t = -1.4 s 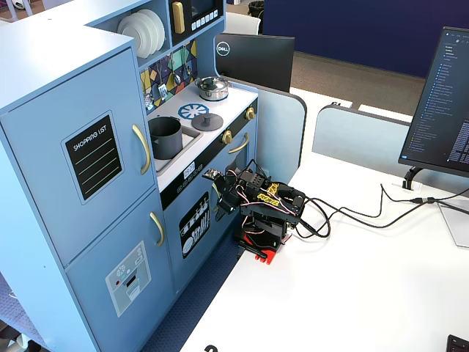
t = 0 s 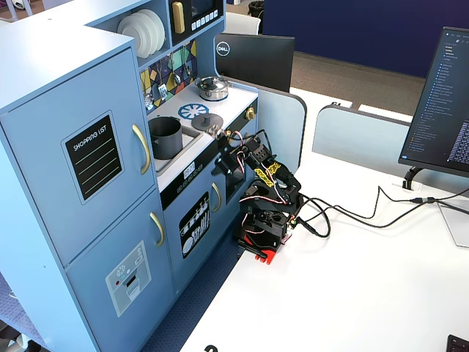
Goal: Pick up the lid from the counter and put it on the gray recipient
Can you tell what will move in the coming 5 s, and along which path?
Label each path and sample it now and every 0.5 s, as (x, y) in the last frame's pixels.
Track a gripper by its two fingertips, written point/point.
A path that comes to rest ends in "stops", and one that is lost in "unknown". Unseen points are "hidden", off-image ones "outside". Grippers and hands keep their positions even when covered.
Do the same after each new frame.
gray round lid: (207, 122) (207, 122) (207, 122) (207, 122) (207, 122) (208, 121) (208, 116) (197, 106) (177, 108) (168, 118) (163, 124)
black robot gripper: (212, 174)/(215, 172) (210, 127)/(214, 125) (208, 123)/(218, 120) (200, 124)/(216, 120) (197, 121)/(212, 117) (199, 119)/(210, 115) (203, 113)/(209, 110) (192, 104)/(198, 101) (172, 105)/(177, 102) (163, 114)/(168, 111) (157, 121)/(162, 117)

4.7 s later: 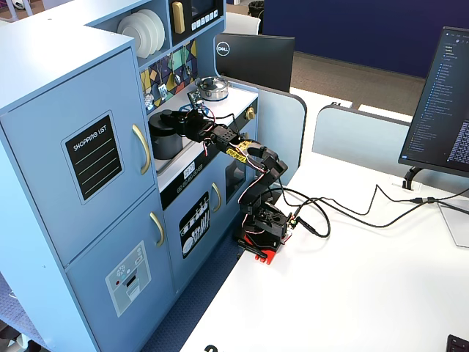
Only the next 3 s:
black robot gripper: (160, 118)/(165, 114) (156, 123)/(162, 118) (154, 127)/(164, 119) (162, 137)/(179, 125) (203, 176)/(215, 168) (201, 205)/(204, 199) (214, 218)/(216, 215)

